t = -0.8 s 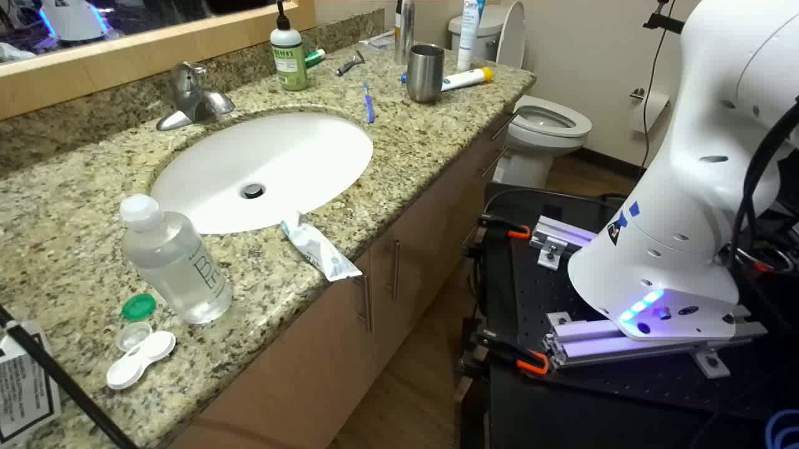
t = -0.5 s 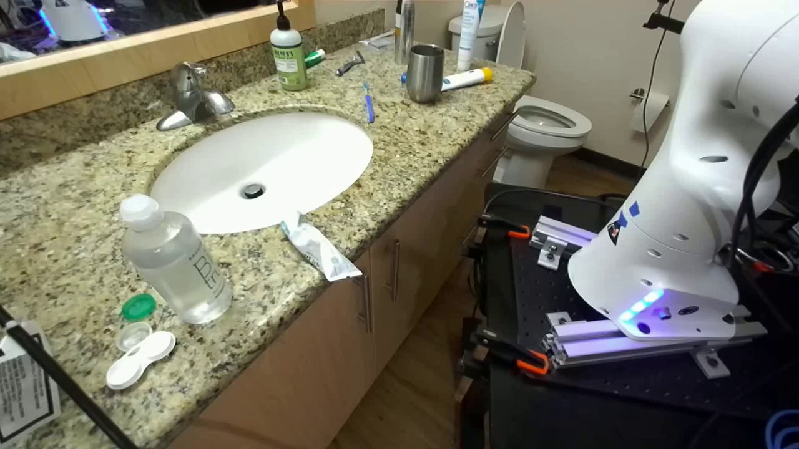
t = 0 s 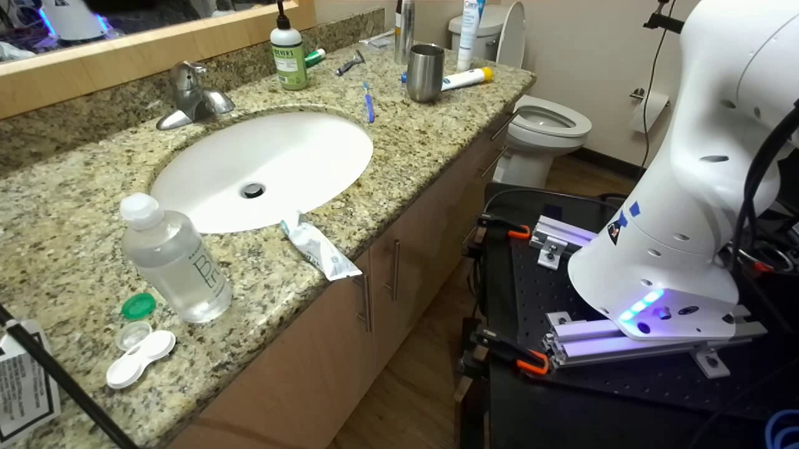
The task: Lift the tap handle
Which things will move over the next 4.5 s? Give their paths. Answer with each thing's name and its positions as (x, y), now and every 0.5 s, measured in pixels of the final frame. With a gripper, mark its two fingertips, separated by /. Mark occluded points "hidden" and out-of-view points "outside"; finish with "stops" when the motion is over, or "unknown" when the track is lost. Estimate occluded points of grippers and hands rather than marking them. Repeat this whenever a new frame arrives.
black robot gripper: outside outside outside outside (195, 79)/(247, 59) (195, 86)/(242, 69) (194, 91)/(235, 78) (192, 80)/(216, 74) (179, 61)/(200, 61) outside

